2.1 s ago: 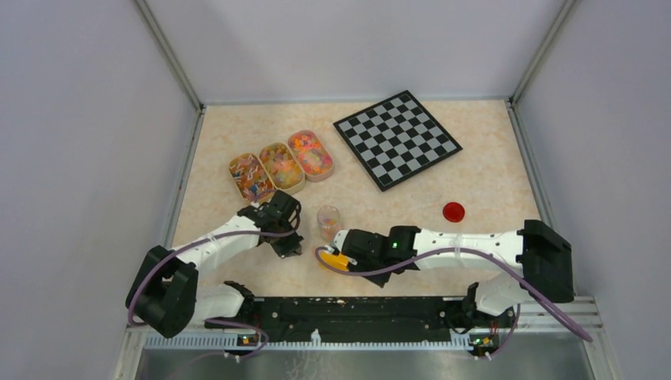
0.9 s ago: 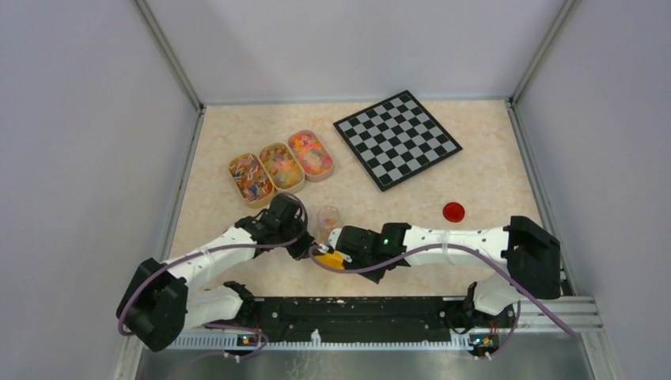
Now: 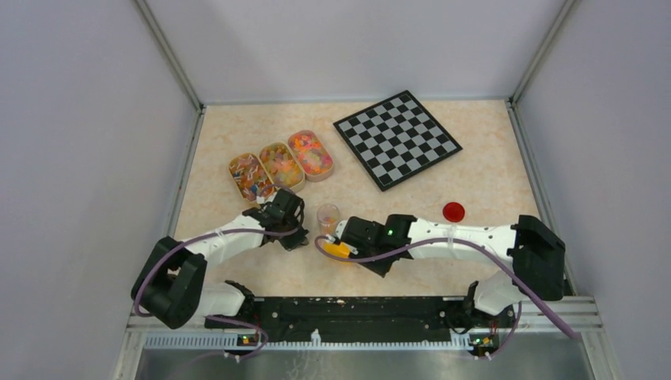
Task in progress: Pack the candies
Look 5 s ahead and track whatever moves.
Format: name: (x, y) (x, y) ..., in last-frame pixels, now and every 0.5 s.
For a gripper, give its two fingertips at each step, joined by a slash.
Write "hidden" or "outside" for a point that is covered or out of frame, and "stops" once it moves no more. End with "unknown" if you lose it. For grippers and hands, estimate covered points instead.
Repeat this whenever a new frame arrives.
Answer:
robot's left gripper: (307, 242)/(307, 242) (316, 244)/(316, 244) (315, 248)/(315, 248) (314, 245)/(314, 245) (307, 242)/(307, 242) (313, 246)/(313, 246) (314, 246)/(314, 246) (315, 246)/(315, 246) (317, 246)/(317, 246) (317, 247)/(317, 247) (328, 236)/(328, 236)

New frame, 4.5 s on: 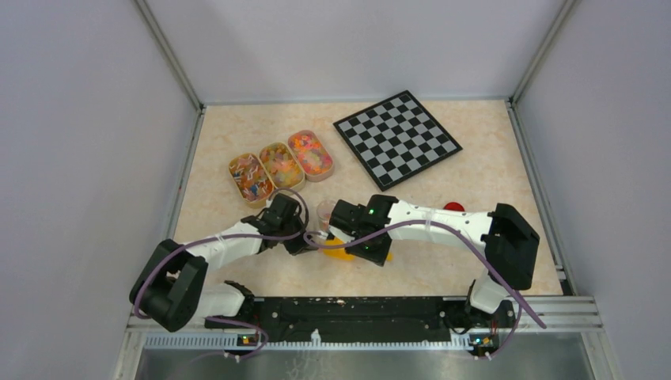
yellow plastic scoop: (351, 252) (348, 262) (345, 271) (344, 277) (343, 284) (344, 280) (345, 275) (348, 272) (351, 267) stops
robot's left gripper: (318, 247)/(318, 247) (327, 235)/(327, 235) (307, 261)/(307, 261) (300, 296)/(300, 296) (309, 292)/(309, 292) (315, 275)/(315, 275) (306, 267)/(306, 267) (306, 263)/(306, 263) (321, 262)/(321, 262) (313, 254)/(313, 254) (310, 269)/(310, 269)
robot's right gripper: (379, 263)/(381, 256) (378, 269)/(380, 262) (383, 278)/(384, 270) (385, 280)/(385, 272) (382, 281)/(381, 274) (380, 276)/(379, 268) (380, 272)/(380, 265) stops

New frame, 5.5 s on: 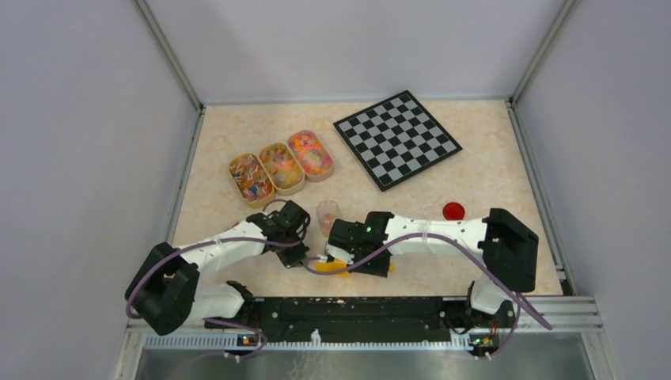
robot's left gripper: (305, 263)/(305, 263) (305, 255)/(305, 255) (313, 254)/(313, 254) (312, 258)/(312, 258) (312, 259)/(312, 259) (328, 244)/(328, 244) (298, 253)/(298, 253) (305, 258)/(305, 258) (310, 255)/(310, 255) (318, 247)/(318, 247) (298, 258)/(298, 258)

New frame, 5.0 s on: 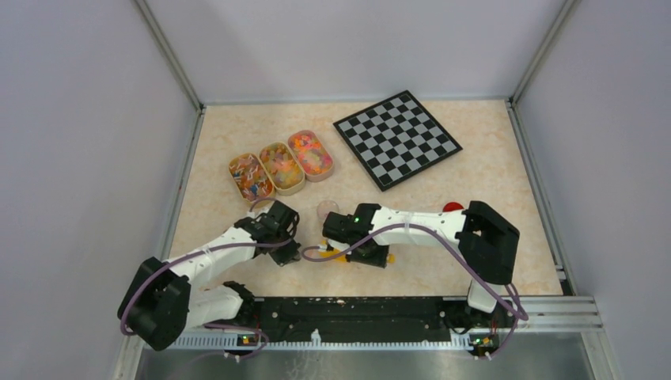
yellow plastic scoop: (351, 256) (343, 249) (339, 246) (335, 247) (335, 252) (334, 254) (335, 251) (332, 247) stops
robot's left gripper: (298, 258)/(298, 258) (303, 263)/(303, 263) (304, 261)/(304, 261) (304, 261)/(304, 261) (302, 259)/(302, 259) (297, 264)/(297, 264) (300, 281)/(300, 281) (308, 279)/(308, 279) (307, 278)/(307, 278) (302, 273)/(302, 273) (306, 273)/(306, 273)
robot's right gripper: (384, 263)/(386, 256) (381, 249)/(382, 242) (380, 242)/(379, 236) (376, 243)/(375, 236) (376, 248)/(375, 241) (376, 253)/(375, 246) (376, 249)/(375, 242) (372, 241)/(371, 235) stops

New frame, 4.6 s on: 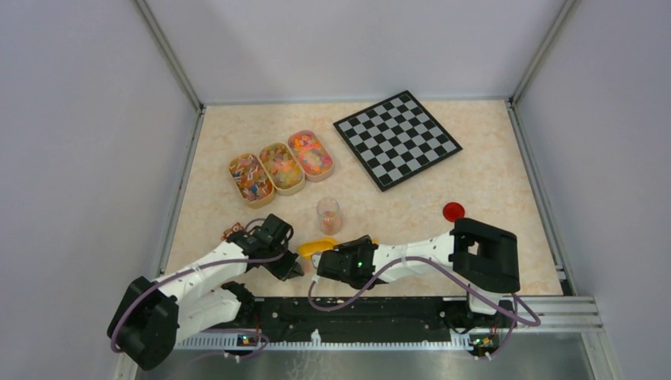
yellow plastic scoop: (330, 247) (330, 248) (332, 250) (333, 250) (333, 249) (329, 251) (327, 215) (344, 207) (351, 200) (354, 194) (356, 192)
robot's left gripper: (301, 272)/(301, 272) (306, 273)/(306, 273) (298, 261)/(298, 261) (298, 259)/(298, 259) (312, 246)/(312, 246) (296, 229)/(296, 229) (266, 196)/(291, 182) (268, 195)/(291, 185) (292, 206)/(308, 199) (303, 209)/(315, 202) (306, 207)/(317, 201)
robot's right gripper: (367, 242)/(366, 236) (368, 244)/(367, 238) (373, 247)/(372, 241) (373, 248)/(372, 242) (372, 248)/(371, 241) (372, 253)/(372, 247) (374, 231)/(376, 224) (399, 214)/(400, 206) (405, 206)/(405, 199) (408, 196)/(407, 188) (402, 195)/(401, 188)

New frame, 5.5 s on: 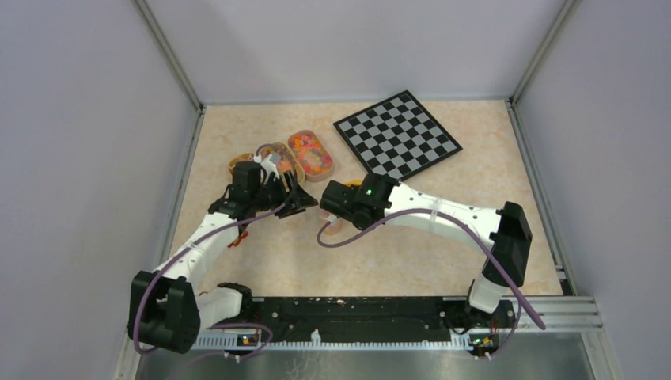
yellow plastic scoop: (360, 189) (361, 187) (338, 185) (335, 187) (341, 195) (347, 203) (344, 204) (347, 203) (344, 204) (335, 185) (313, 165)
robot's left gripper: (305, 207)/(317, 201) (304, 207)/(316, 201) (301, 188)/(316, 184) (313, 186)/(316, 184) (321, 193)/(321, 193) (322, 203)/(322, 203) (320, 202)/(320, 202) (321, 203)/(321, 203) (322, 206)/(322, 206) (289, 178)/(296, 159) (253, 138)/(264, 129)
robot's right gripper: (400, 188)/(398, 181) (398, 186)/(396, 179) (390, 191)/(391, 183) (379, 202)/(380, 194) (378, 211)/(384, 185) (367, 213)/(375, 192) (362, 207)/(364, 200) (365, 208)/(371, 193) (363, 209)/(365, 201) (354, 188)/(357, 182) (307, 164)/(312, 158)

